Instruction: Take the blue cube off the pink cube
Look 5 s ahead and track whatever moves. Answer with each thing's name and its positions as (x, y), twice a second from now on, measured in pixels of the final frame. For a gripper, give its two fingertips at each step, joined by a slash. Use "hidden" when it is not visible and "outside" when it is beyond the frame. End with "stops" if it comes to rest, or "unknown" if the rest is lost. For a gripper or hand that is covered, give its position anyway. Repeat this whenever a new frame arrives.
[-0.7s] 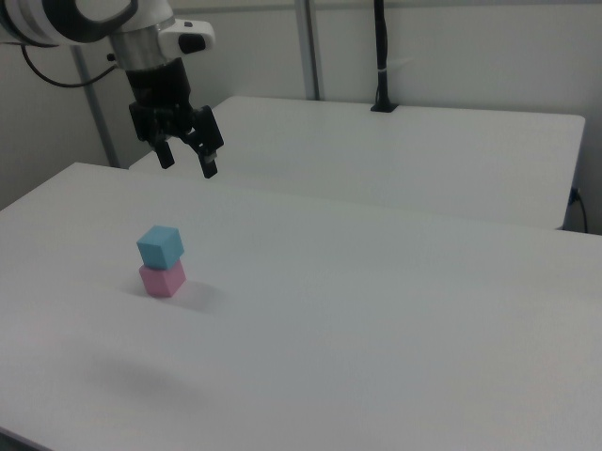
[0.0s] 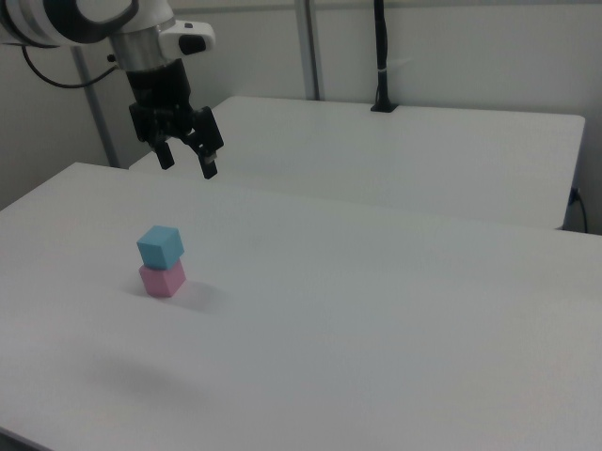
blue cube: (161, 247) (161, 247) (161, 247) (161, 247) (161, 247) (161, 247) (161, 247) (159, 246) (156, 244) (157, 249) (170, 278)
gripper: (210, 175)/(170, 167) (210, 176)/(170, 167) (209, 182)/(163, 179) (184, 205)/(142, 201) (163, 227)/(129, 219) (166, 239)/(133, 232) (168, 238)/(136, 231) (172, 241)/(142, 234) (159, 244)/(136, 240) (159, 237)/(142, 234) (190, 237)/(171, 234)

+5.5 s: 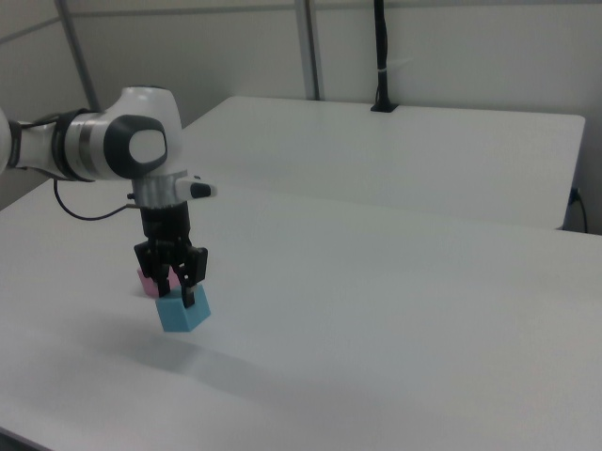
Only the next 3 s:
blue cube: (183, 308) (190, 332) (193, 343) stops
gripper: (188, 304)/(167, 301) (194, 325)/(171, 321) (206, 325)/(167, 318) (203, 257)/(165, 246) (193, 186)/(154, 169) (231, 170)/(191, 157) (246, 169)/(200, 160)

